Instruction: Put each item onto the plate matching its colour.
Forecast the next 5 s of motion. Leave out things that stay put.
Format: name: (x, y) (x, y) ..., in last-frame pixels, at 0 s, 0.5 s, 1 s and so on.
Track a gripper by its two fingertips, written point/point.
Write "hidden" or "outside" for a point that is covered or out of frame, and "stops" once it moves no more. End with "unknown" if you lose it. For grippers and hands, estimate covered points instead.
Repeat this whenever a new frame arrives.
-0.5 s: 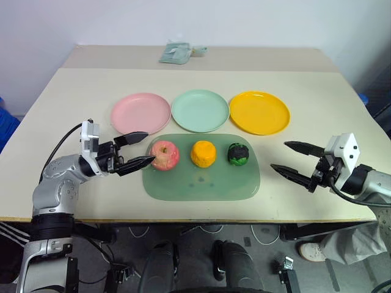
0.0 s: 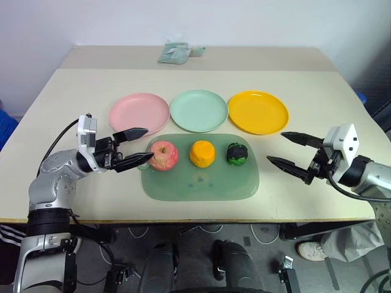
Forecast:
red apple: (164, 155) (164, 155) (164, 155) (164, 155) (157, 122) (144, 109) stops
yellow-orange fruit: (202, 154) (202, 154) (202, 154) (202, 154) (202, 154) (202, 154) (202, 154) (202, 154) (201, 155) (199, 156) (217, 106)
left gripper: (148, 130)/(155, 154) (155, 130)/(160, 154) (161, 131)/(165, 155) (171, 140)/(174, 161) (155, 107)/(167, 121) (137, 98)/(156, 103) (148, 98)/(158, 114) (149, 120)/(151, 140) (143, 129)/(145, 153) (142, 131)/(145, 156) (143, 121)/(148, 144)
right gripper: (280, 133)/(266, 157) (261, 135)/(251, 164) (242, 137)/(235, 171) (242, 140)/(234, 173) (254, 114)/(238, 144) (248, 101)/(230, 126) (244, 113)/(229, 136) (221, 125)/(209, 147) (203, 138)/(193, 158) (199, 142)/(189, 161) (221, 93)/(207, 107)

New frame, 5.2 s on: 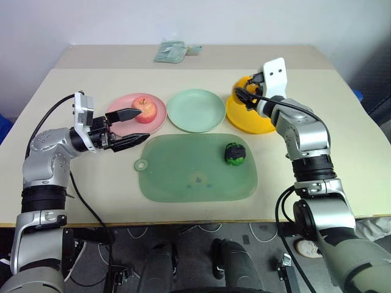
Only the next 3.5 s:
yellow-orange fruit: (246, 90) (251, 104) (254, 113) stops
dark mangosteen with green leaves: (237, 154) (237, 154) (237, 154) (236, 154) (235, 153) (211, 122) (191, 109) (189, 115)
left gripper: (142, 111)/(150, 134) (144, 113)/(151, 137) (147, 116)/(152, 140) (149, 119)/(153, 143) (151, 122)/(153, 146) (143, 110)/(154, 131) (138, 108)/(153, 127) (146, 117)/(156, 139)
right gripper: (248, 79)/(235, 89) (248, 90)/(231, 104) (246, 104)/(229, 120) (240, 123)/(228, 138) (233, 142)/(227, 157) (209, 114)/(203, 129) (202, 86)/(187, 101) (233, 110)/(218, 132)

